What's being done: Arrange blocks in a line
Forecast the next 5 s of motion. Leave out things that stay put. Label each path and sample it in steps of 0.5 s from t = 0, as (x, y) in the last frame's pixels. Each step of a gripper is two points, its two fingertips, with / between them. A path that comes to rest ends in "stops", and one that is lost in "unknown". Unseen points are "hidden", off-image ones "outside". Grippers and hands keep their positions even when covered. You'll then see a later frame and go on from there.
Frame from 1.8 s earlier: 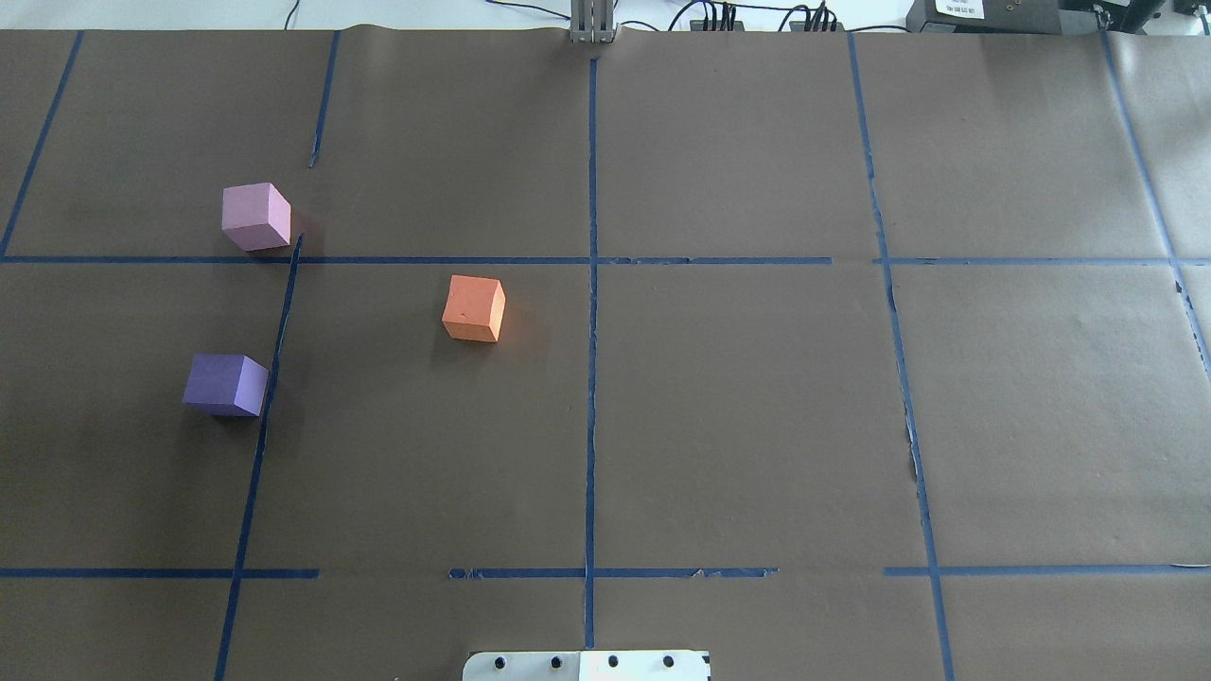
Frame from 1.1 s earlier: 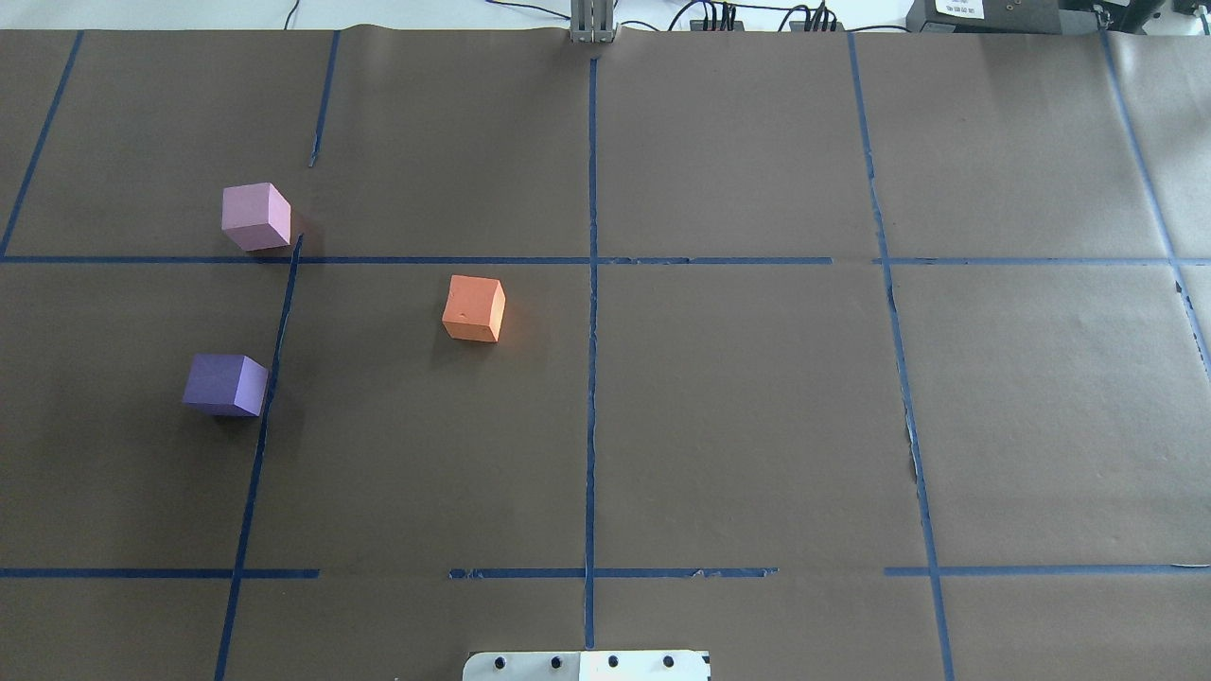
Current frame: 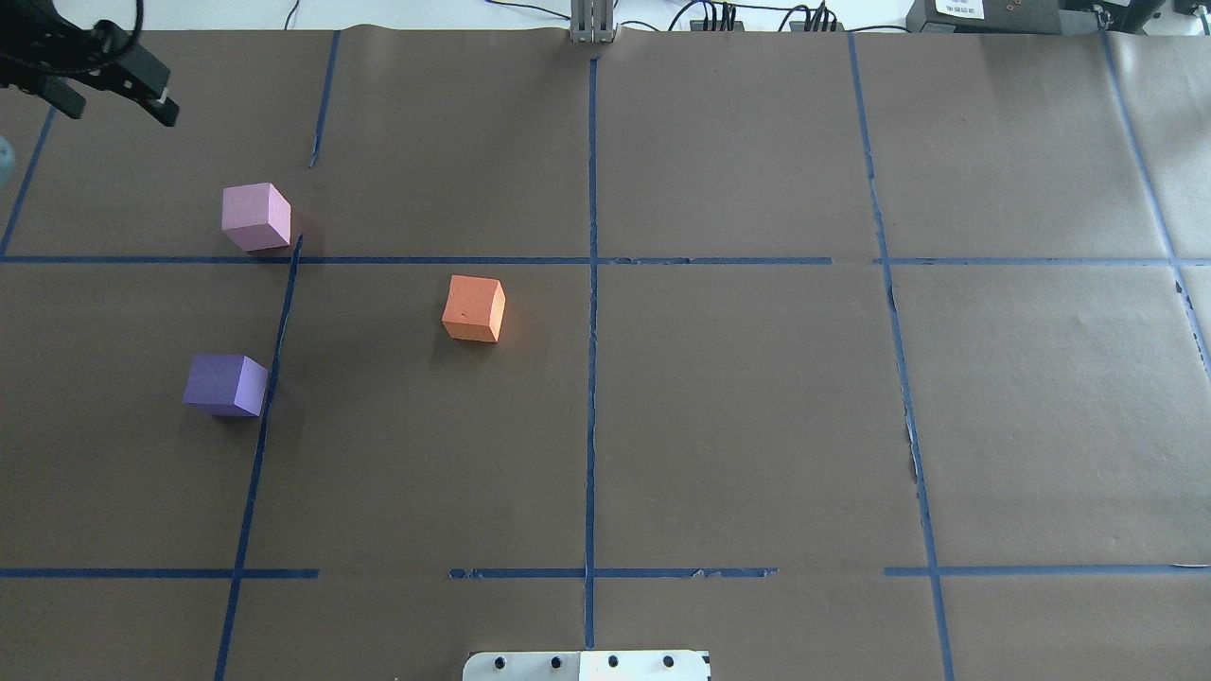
orange block: (473, 308) (473, 308) (473, 308) (473, 308) (473, 308) (473, 308) (473, 308) (468, 298) (453, 288) (355, 275) (274, 268)
robot's left gripper: (83, 110)/(170, 119) (278, 196)/(363, 209) (359, 248)/(437, 257) (399, 278)/(472, 284) (425, 276)/(495, 279) (435, 298)/(503, 301) (441, 306)/(508, 309) (443, 303)/(504, 305) (443, 281)/(483, 280) (347, 239)/(390, 233) (247, 264)/(289, 261)

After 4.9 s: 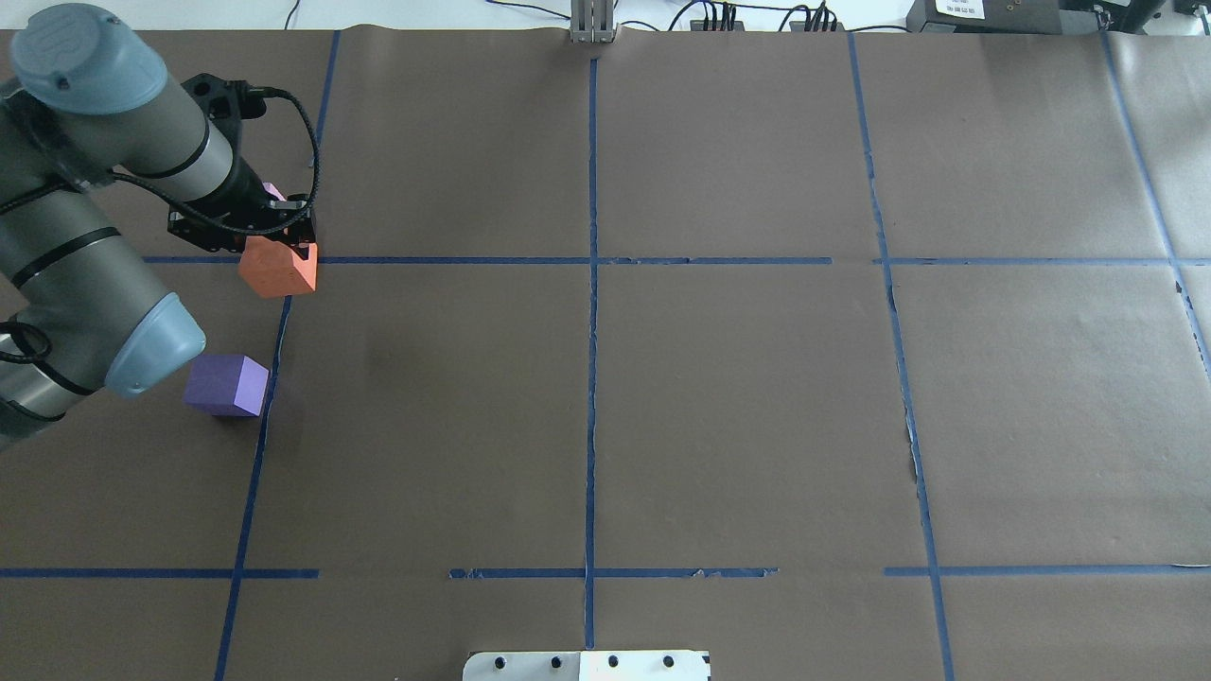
orange block: (278, 265) (259, 278) (242, 290) (237, 292) (235, 295) (236, 296) stops
robot's left gripper: (262, 257)/(305, 254) (225, 279)/(266, 277) (224, 285)/(264, 283) (219, 289)/(258, 287) (219, 291)/(257, 290) (219, 292)/(259, 290) (203, 288)/(271, 286) (204, 261)/(273, 261) (135, 200)/(208, 209) outside/(51, 162) outside

